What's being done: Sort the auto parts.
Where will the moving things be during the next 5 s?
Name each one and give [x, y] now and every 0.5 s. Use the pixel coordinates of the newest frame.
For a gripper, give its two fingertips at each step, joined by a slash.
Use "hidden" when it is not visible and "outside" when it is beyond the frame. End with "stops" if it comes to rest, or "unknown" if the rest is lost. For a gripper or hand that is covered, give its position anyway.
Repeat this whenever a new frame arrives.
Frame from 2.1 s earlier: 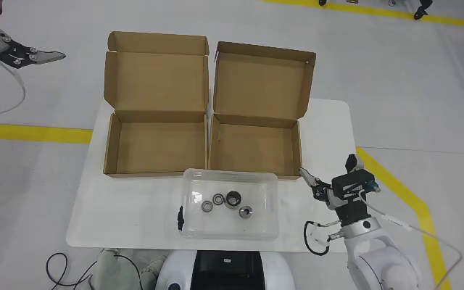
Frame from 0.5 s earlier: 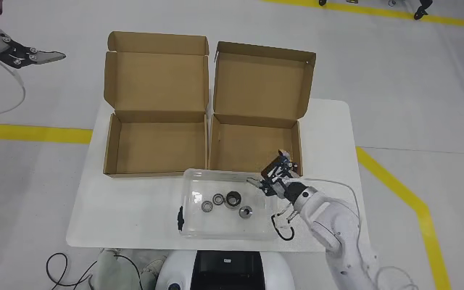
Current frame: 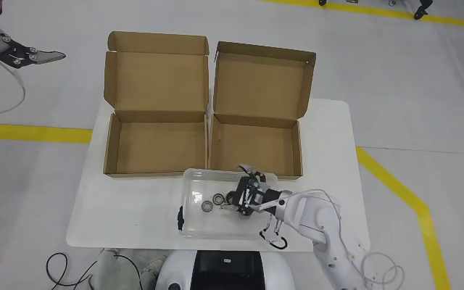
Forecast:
large dark splined metal sleeve: [233, 199] [233, 199] [233, 199] [233, 199] [233, 199] [232, 199] [231, 198] [227, 195] [226, 186] [228, 172] [227, 158]
robot's right gripper: [222, 212]/[240, 166] [221, 218]/[235, 169] [223, 225]/[234, 176] [224, 221]/[233, 185] [226, 221]/[238, 185] [225, 218]/[236, 186] [226, 208]/[231, 194] [222, 206]/[227, 191] [216, 199]/[222, 183] [221, 185]/[226, 166] [220, 172]/[226, 151]

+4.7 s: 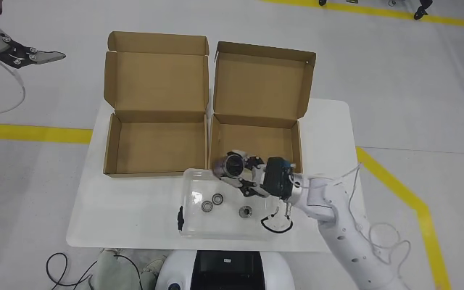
large dark splined metal sleeve: [228, 166] [227, 152] [228, 143] [237, 138] [242, 134] [242, 131] [241, 132] [237, 137] [232, 143] stops
robot's right gripper: [220, 181]/[225, 161] [219, 165]/[226, 143] [219, 161]/[226, 135] [229, 158]/[236, 130] [230, 152]/[237, 127] [230, 143]/[238, 123] [234, 140]/[243, 127] [228, 144]/[237, 133] [222, 150]/[230, 140] [224, 150]/[231, 140] [219, 155]/[235, 134]

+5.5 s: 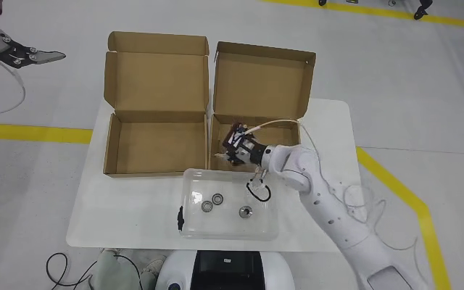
small silver splined cylinder: [246, 212] [246, 212] [246, 212] [246, 212] [246, 212] [246, 212] [244, 210] [235, 198] [220, 174] [221, 148] [215, 128]
robot's right gripper: [215, 160]/[232, 130] [218, 189]/[232, 149] [226, 211]/[237, 178] [233, 223]/[243, 191] [237, 226]/[248, 197] [239, 227]/[250, 200] [241, 217]/[244, 210] [232, 205]/[236, 197] [215, 184]/[218, 174] [217, 157]/[221, 145] [210, 138]/[215, 124]

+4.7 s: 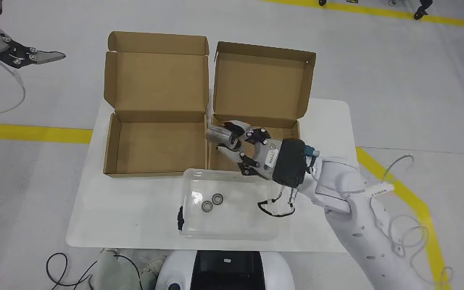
small silver splined cylinder: [223, 136] [210, 122] [212, 127] [237, 123] [259, 123] [254, 137] [254, 141] [253, 145] [253, 149] hidden [253, 149]
robot's right gripper: [217, 149]/[221, 137] [207, 139]/[211, 124] [203, 144]/[208, 130] [231, 133]/[237, 123] [249, 127]/[255, 121] [249, 140]/[254, 135] [246, 147]/[251, 143] [247, 152]/[252, 148] [243, 153]/[257, 143] [234, 151]/[246, 136] [221, 186]/[228, 167]

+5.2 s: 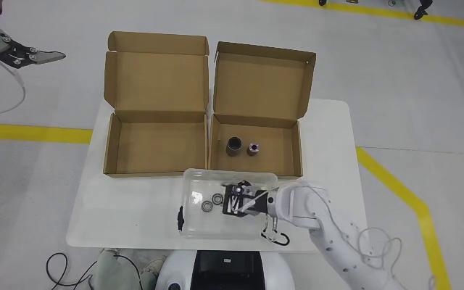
small steel bearing: [218, 199] [218, 199] [218, 199] [218, 199] [215, 192] [211, 184] [208, 151] [199, 112] [196, 83] [196, 74] [192, 94]
robot's right gripper: [220, 209]/[223, 188] [221, 216]/[223, 196] [215, 213]/[218, 192] [213, 211]/[215, 194] [210, 196]/[211, 191] [205, 191]/[207, 185] [203, 158]/[205, 151] [194, 122]/[196, 114] [192, 92]/[195, 81] [192, 84]/[195, 73] [186, 108]/[189, 98]

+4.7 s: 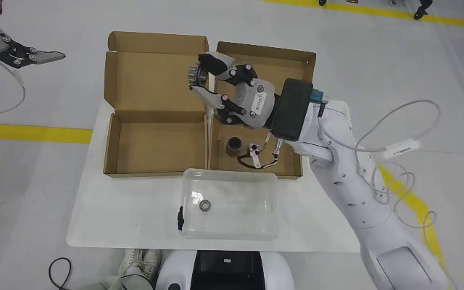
small steel bearing: [198, 75] [189, 108] [181, 135] [181, 142] [181, 148] [181, 152] [181, 153] hidden [184, 156] stops
robot's right gripper: [193, 88]/[196, 77] [185, 119]/[187, 111] [174, 145]/[176, 139] [173, 150]/[175, 145] [176, 155]/[178, 150] [177, 155]/[181, 144] [167, 154]/[172, 137] [157, 165]/[158, 145] [182, 188]/[183, 165] [200, 212]/[201, 188] [203, 215]/[206, 194]

